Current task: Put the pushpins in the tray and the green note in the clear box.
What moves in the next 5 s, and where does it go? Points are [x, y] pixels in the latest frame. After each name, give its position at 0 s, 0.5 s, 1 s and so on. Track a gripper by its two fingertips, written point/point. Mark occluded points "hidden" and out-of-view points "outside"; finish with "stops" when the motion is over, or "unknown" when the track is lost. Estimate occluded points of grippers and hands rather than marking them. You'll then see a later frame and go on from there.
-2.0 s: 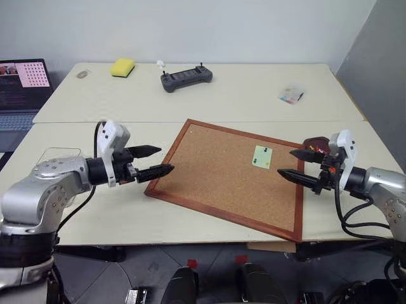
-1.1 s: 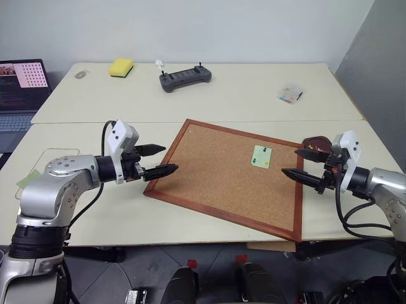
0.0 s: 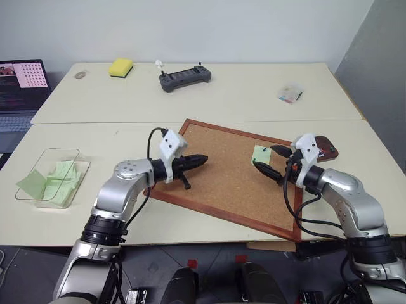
dark blue pushpin: [265, 150] [265, 150] [265, 151] [267, 149] [278, 138] [321, 143] [320, 147] hidden [319, 150] stops
left gripper: [207, 156]/[208, 158] [209, 169]/[210, 171] [210, 170]/[210, 172] stops
right gripper: [270, 147]/[252, 161] [268, 141]/[251, 154] [264, 147]/[257, 152] [264, 146]/[263, 148] [276, 135]/[275, 137] [321, 141]/[319, 143] [320, 145]/[318, 147] [313, 145]/[300, 150] [274, 153]/[262, 168] [267, 158]/[257, 171] [266, 161]/[262, 166]

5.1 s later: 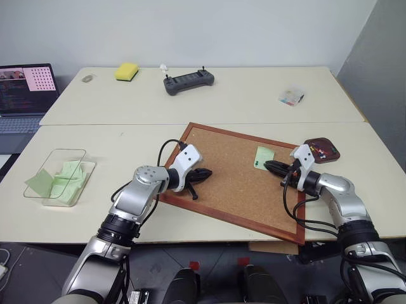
yellow pushpin: [268, 165] [287, 158] [311, 149] [325, 144] hidden hidden [325, 147] stops
green pushpin: [257, 163] [257, 163] [257, 163] [257, 163] [257, 163] [257, 163] [257, 163] [257, 163] [256, 162] [261, 136] [247, 152]
green paper note: [265, 158] [265, 158] [265, 158] [265, 158] [265, 158] [265, 158] [265, 158] [265, 158] [265, 158] [271, 132] [256, 142]
left gripper: [212, 171]/[212, 173] [212, 171]/[212, 173] [212, 171]/[212, 173] [213, 171]/[213, 173] [213, 171]/[213, 173] [213, 171]/[213, 173] [212, 171]/[212, 173] [212, 171]/[212, 173] [212, 171]/[212, 173] [213, 171]/[213, 173] [226, 160]/[224, 162]
right gripper: [265, 162]/[263, 165] [285, 155]/[284, 157] [310, 146]/[309, 149] [326, 141]/[321, 144] [321, 137]/[305, 143] [286, 142]/[269, 154] [252, 155]/[242, 171] [252, 156]/[246, 164] [251, 158]/[251, 160] [257, 132]/[256, 134] [242, 149]/[241, 151]

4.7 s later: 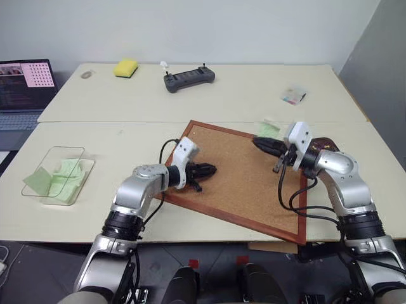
green pushpin: [258, 142] [240, 158] [230, 164] [228, 164] [235, 147] [281, 133] [321, 141] hidden hidden hidden hidden
green paper note: [267, 134] [249, 147] [238, 152] [234, 151] [233, 155] [246, 159] [258, 167] [256, 174] [253, 171] [182, 136] [79, 136]
left gripper: [216, 167]/[216, 170] [233, 155]/[229, 157] [240, 148]/[236, 151] [238, 148]/[236, 150] [234, 151]/[234, 153] [247, 153]/[247, 155] [260, 160]/[260, 163] [258, 168]/[258, 170] [256, 165]/[256, 168] [181, 130]/[182, 133] [74, 131]/[76, 133]
right gripper: [252, 139]/[252, 141] [234, 155]/[234, 158] [224, 162]/[224, 165] [221, 161]/[221, 164] [229, 144]/[229, 146] [278, 130]/[277, 132] [320, 139]/[318, 141] [324, 141]/[317, 145] [331, 133]/[312, 136] [278, 123]/[262, 140] [221, 124]/[212, 155]

